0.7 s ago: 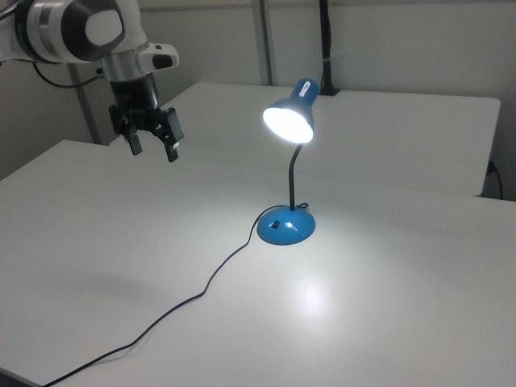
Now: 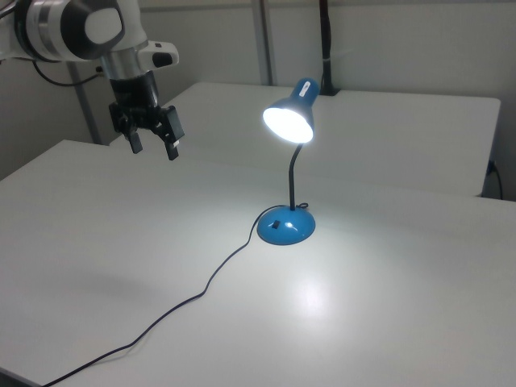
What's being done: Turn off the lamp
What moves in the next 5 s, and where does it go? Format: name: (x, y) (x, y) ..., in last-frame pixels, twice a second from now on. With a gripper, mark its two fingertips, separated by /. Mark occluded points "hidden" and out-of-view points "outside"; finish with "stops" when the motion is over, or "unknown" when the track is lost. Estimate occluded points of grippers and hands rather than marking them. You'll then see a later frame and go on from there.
gripper: (173, 158)/(140, 152) (169, 160)/(146, 156) (158, 161)/(158, 161) (159, 162)/(159, 161) (182, 171)/(182, 171) (222, 204)/(222, 204) (259, 224)/(259, 224) (273, 226)/(273, 226) (276, 220)/(276, 220) (274, 225)/(274, 225) (275, 225)/(275, 225)

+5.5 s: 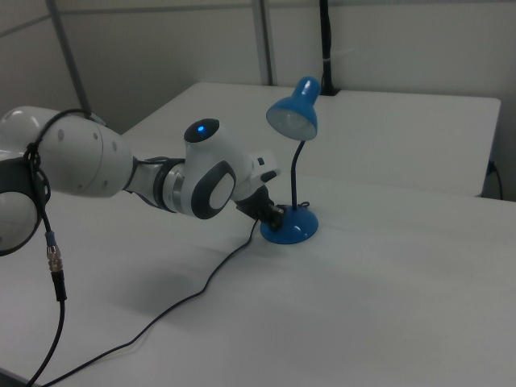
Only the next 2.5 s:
gripper: (277, 228)/(276, 227) (274, 231)/(274, 231) (199, 206)/(199, 206) (160, 183)/(151, 183) (164, 168)/(132, 163) (170, 159)/(139, 154)

